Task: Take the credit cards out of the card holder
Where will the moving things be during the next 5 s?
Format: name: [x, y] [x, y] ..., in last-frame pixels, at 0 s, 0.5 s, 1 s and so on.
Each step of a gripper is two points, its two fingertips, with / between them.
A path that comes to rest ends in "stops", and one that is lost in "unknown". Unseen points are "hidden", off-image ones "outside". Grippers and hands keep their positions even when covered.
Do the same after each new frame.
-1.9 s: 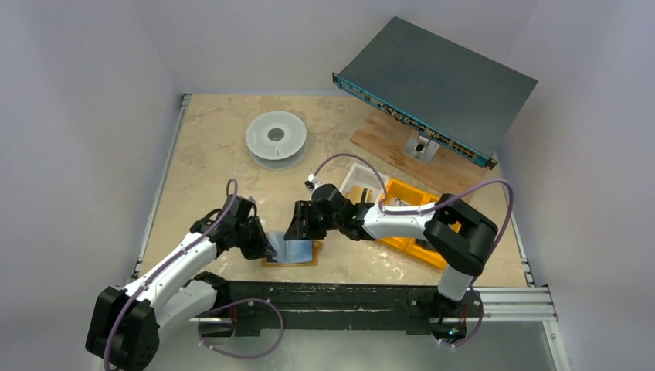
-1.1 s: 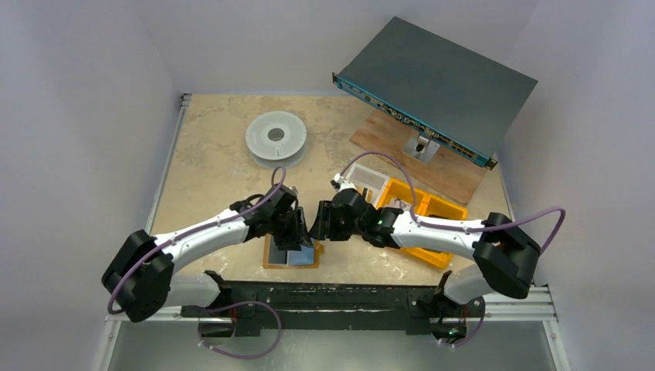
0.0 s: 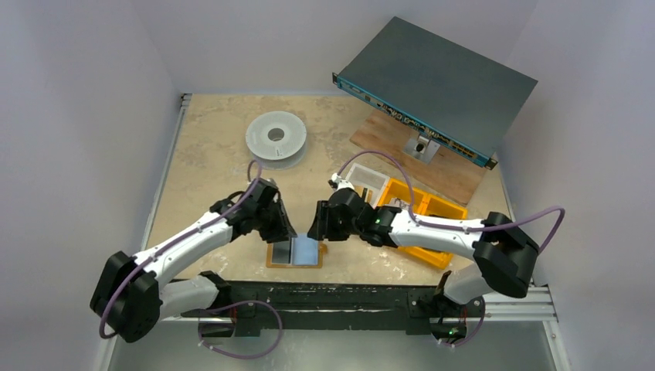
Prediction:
black credit card: [281, 250] [281, 250] [283, 250] [285, 249] [287, 249] [289, 248] [289, 248] [290, 248] [293, 247] stops
robot's left gripper: [289, 237]/[295, 234] [271, 241]/[272, 241] [272, 245]/[272, 245] [275, 246]/[275, 246] stops
robot's right gripper: [309, 234]/[319, 234] [288, 246]/[292, 246] [286, 250]/[290, 250] [289, 250]/[295, 250] [290, 251]/[295, 251] [294, 250]/[296, 251] [295, 251]/[296, 252] [297, 249]/[297, 249] stops

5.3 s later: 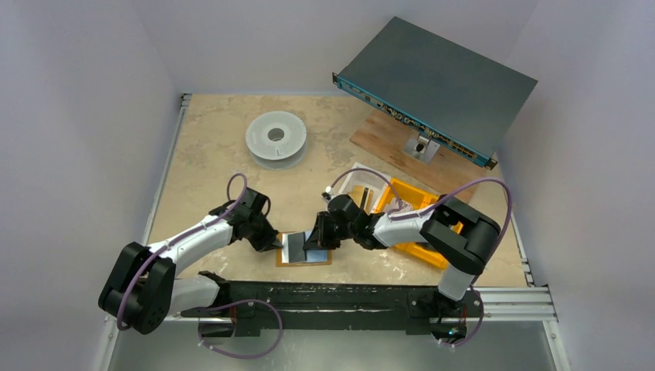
black credit card: [297, 247] [303, 246] [310, 246] [315, 244] [315, 239] [316, 232] [318, 212] [319, 214] [324, 212] [332, 209] [373, 212]
robot's left gripper: [280, 247]/[280, 247] [281, 247]/[281, 247] [281, 246]/[281, 246] [273, 250]/[276, 248] [279, 241]/[288, 236] [292, 234]/[303, 228] [306, 227]/[314, 221] [316, 215]/[316, 215] [322, 212]/[322, 212] [321, 220]/[323, 212] [295, 234]/[311, 224]
robot's right gripper: [305, 247]/[305, 247] [312, 246]/[312, 246] [320, 246]/[320, 246] [323, 246]/[323, 246] [322, 239]/[322, 239] [323, 232]/[323, 232] [327, 213]/[327, 213] [326, 217]/[327, 217] [323, 217]/[325, 218] [330, 215]/[330, 215] [377, 213]/[377, 213]

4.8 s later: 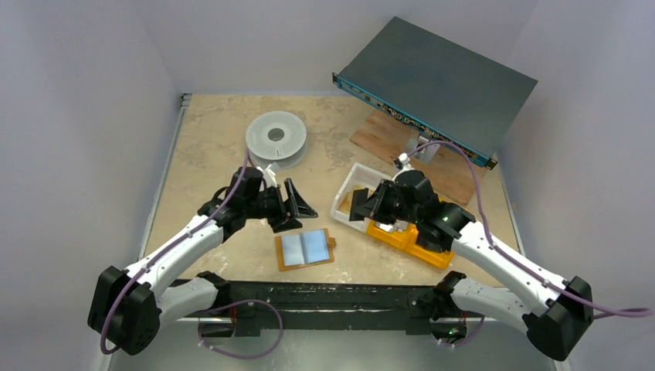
black credit card: [358, 205] [406, 226] [435, 236] [435, 236] [435, 236] hidden hidden hidden hidden hidden hidden
robot's left gripper: [303, 224]/[316, 214] [291, 236]/[309, 229] [291, 238]/[308, 231] [290, 239]/[308, 232] [291, 239]/[308, 232] [270, 246]/[290, 236] [272, 250]/[287, 242] [272, 256]/[287, 249] [274, 256]/[290, 249] [278, 256]/[292, 248] [285, 246]/[293, 241]
robot's right gripper: [356, 209]/[356, 209] [419, 221]/[419, 221] [436, 218]/[436, 218] [437, 218]/[437, 218] [431, 217]/[439, 220] [388, 208]/[405, 213] [332, 229]/[355, 226] [321, 245]/[343, 238] [329, 239]/[333, 238] stops

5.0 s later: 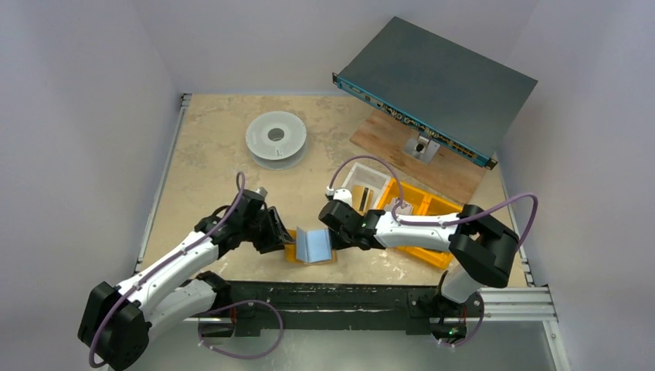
robot's left gripper: [286, 245]/[294, 241] [304, 239]/[312, 235] [308, 245]/[318, 239] [307, 243]/[321, 234] [299, 243]/[310, 237] [290, 243]/[296, 240] [297, 249]/[299, 249] [302, 250]/[303, 249] [299, 251]/[301, 250] [290, 239]/[293, 238] [279, 234]/[286, 232]
robot's right gripper: [332, 242]/[332, 242] [320, 245]/[320, 245] [323, 245]/[323, 245] [327, 245]/[327, 245] [325, 243]/[325, 243] [325, 243]/[325, 243] [323, 242]/[323, 242] [314, 245]/[314, 245] [302, 245]/[304, 245] stops

